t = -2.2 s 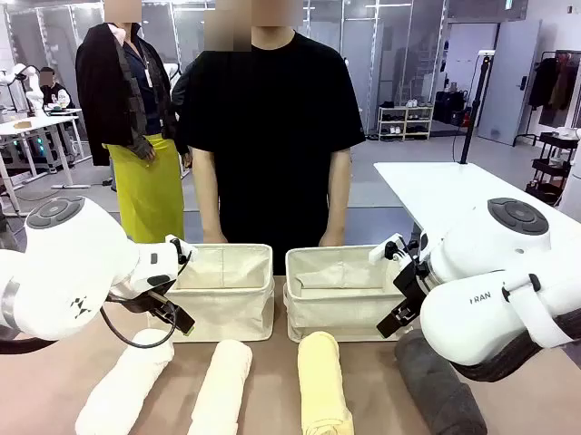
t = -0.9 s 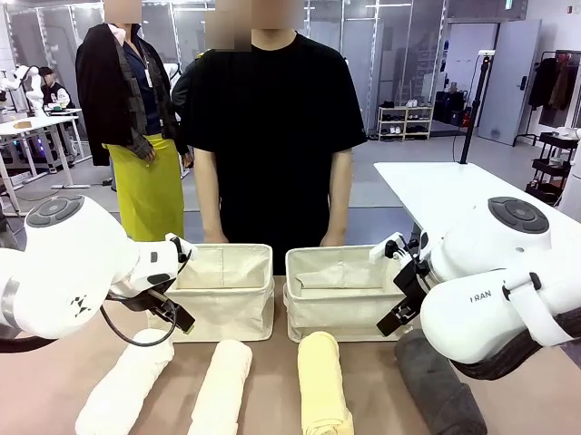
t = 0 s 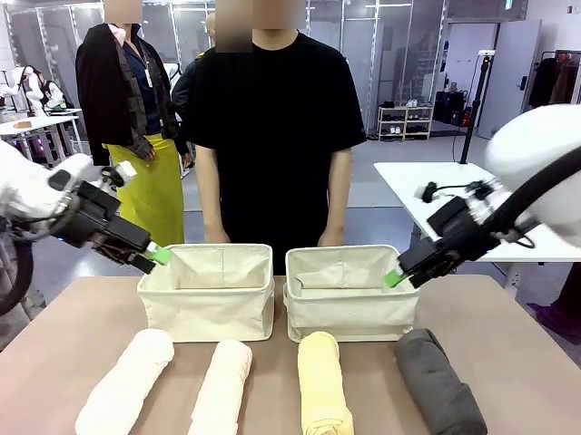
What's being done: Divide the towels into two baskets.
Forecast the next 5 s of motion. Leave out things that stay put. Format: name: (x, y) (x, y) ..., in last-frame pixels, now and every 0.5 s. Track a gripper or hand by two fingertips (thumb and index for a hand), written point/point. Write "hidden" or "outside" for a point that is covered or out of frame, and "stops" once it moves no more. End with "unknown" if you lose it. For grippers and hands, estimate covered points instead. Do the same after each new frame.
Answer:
hand on the right: (318, 259)/(326, 271) (318, 259)/(326, 271) (319, 259)/(327, 271) (320, 259)/(328, 271) (321, 258)/(330, 270) (326, 247)/(334, 259) (345, 216)/(352, 230) (341, 229)/(350, 247) (339, 230)/(349, 248) (335, 230)/(346, 249) (332, 228)/(343, 247)
robot's left gripper: (172, 265)/(156, 269) (115, 245)/(115, 266) (29, 236)/(33, 263) outside outside stops
robot's right gripper: (409, 286)/(383, 286) (462, 276)/(450, 249) (559, 281)/(553, 242) outside outside outside outside outside outside (556, 287)/(528, 252) (500, 314)/(460, 298)

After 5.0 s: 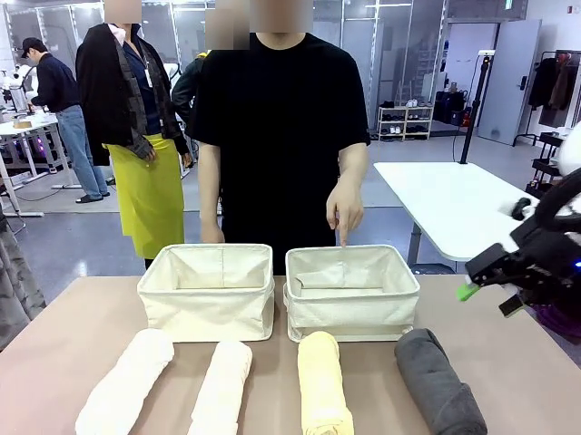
dark gray rolled towel: (440, 385) (440, 385) (440, 385) (439, 386) (438, 386) (437, 387) (440, 384) (455, 367) (462, 356) (463, 348) (438, 313)
robot's right gripper: (500, 314)/(460, 298) (482, 326)/(438, 322) (473, 354)/(428, 356) (462, 372)/(418, 373) (456, 381)/(413, 385) (449, 391)/(411, 396) (437, 394)/(417, 396) (445, 373)/(427, 377) (455, 356)/(446, 368) (451, 355)/(444, 368) (434, 319)/(433, 335)

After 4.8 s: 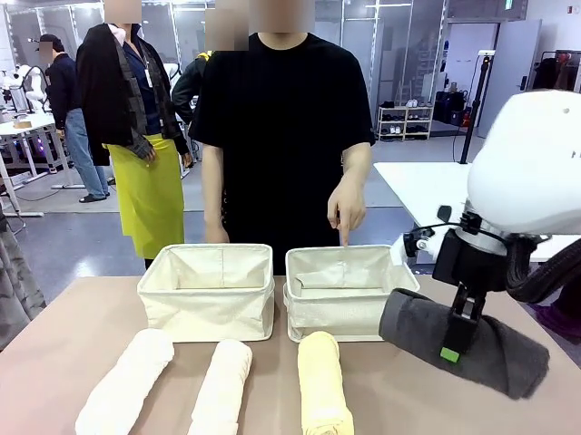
dark gray rolled towel: (464, 343) (399, 267) (355, 254) (350, 255) (345, 259) (343, 268) (344, 272) (344, 285) stops
hand on the right: (334, 227)/(345, 247) (333, 227)/(344, 247) (332, 226)/(343, 246) (333, 227)/(344, 246) (338, 233)/(347, 251) (347, 253)/(355, 266) (341, 257)/(349, 269) stops
robot's right gripper: (451, 349)/(446, 363) (395, 275)/(400, 288) (351, 256)/(358, 267) (346, 255)/(352, 265) (340, 261)/(346, 270) (339, 271)/(345, 280) (340, 265)/(348, 280) (340, 258)/(350, 277) (340, 260)/(349, 279) (340, 260)/(349, 279) (349, 245)/(358, 263)

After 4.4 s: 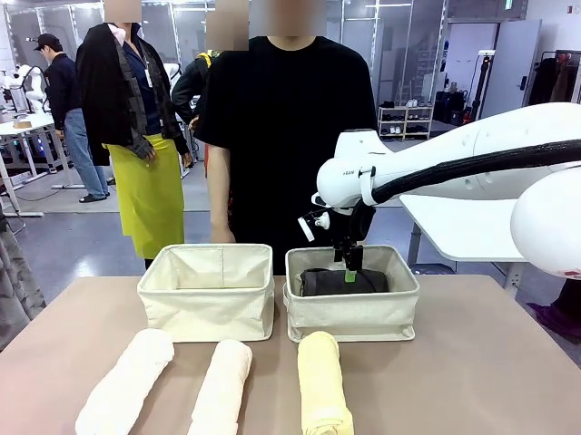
hand on the left: (235, 255)/(226, 266) (235, 255)/(226, 266) (235, 255)/(225, 266) (234, 255)/(225, 266) (236, 255)/(227, 266) (238, 255)/(229, 266) (242, 255)/(233, 266) (243, 254)/(234, 266) (233, 253)/(224, 264) (226, 251)/(217, 263) (221, 251)/(212, 263)
hand on the right: (340, 257)/(348, 270) (339, 257)/(347, 270) (338, 257)/(346, 269) (338, 256)/(346, 269) (337, 247)/(345, 256) (337, 237)/(344, 243) (341, 234)/(350, 247) (343, 237)/(354, 259) (338, 234)/(350, 257) (334, 230)/(346, 255) (331, 228)/(343, 254)
robot's right gripper: (340, 260)/(349, 279) (345, 248)/(354, 266) (385, 251)/(388, 265) (470, 291)/(479, 286) outside outside outside outside outside outside outside

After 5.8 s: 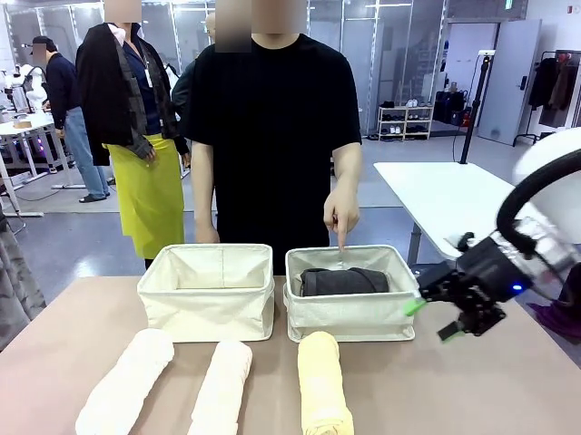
yellow rolled towel: (324, 387) (324, 387) (324, 387) (324, 387) (322, 388) (320, 388) (319, 387) (328, 379) (365, 353) (401, 328) (397, 319)
robot's right gripper: (444, 340)/(412, 313) (388, 349)/(348, 336) (371, 362)/(326, 358) (352, 366)/(307, 364) (345, 379)/(300, 380) (336, 386)/(295, 387) (321, 389)/(301, 389) (324, 382)/(306, 383) (352, 356)/(338, 364) (381, 331)/(374, 342) (381, 328)/(375, 340)

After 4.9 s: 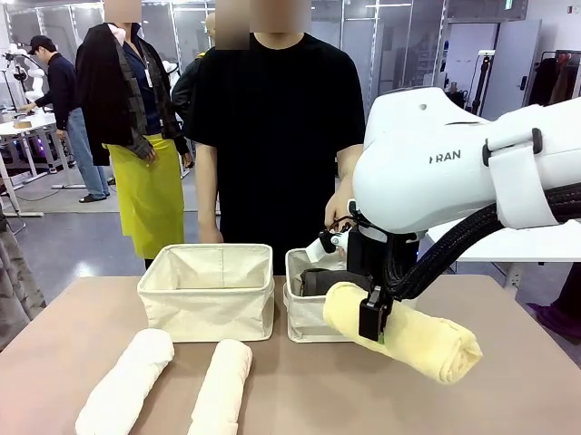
yellow rolled towel: (402, 332) (377, 267) (357, 251) (353, 258) (349, 273) (343, 298) (342, 303) stops
hand on the right: (330, 232)/(341, 258) (330, 232)/(341, 257) (330, 232)/(341, 256) (324, 244)/(333, 261) (320, 252)/(329, 265) (323, 256)/(331, 268) (324, 256)/(333, 269) stops
robot's right gripper: (382, 334)/(374, 346) (365, 278)/(367, 289) (348, 256)/(350, 264) (344, 266)/(346, 274) (341, 260)/(347, 280) (341, 260)/(346, 280) (340, 260)/(346, 280) (340, 260)/(346, 280) (340, 259)/(346, 279) (364, 249)/(368, 269) (455, 265)/(449, 275)

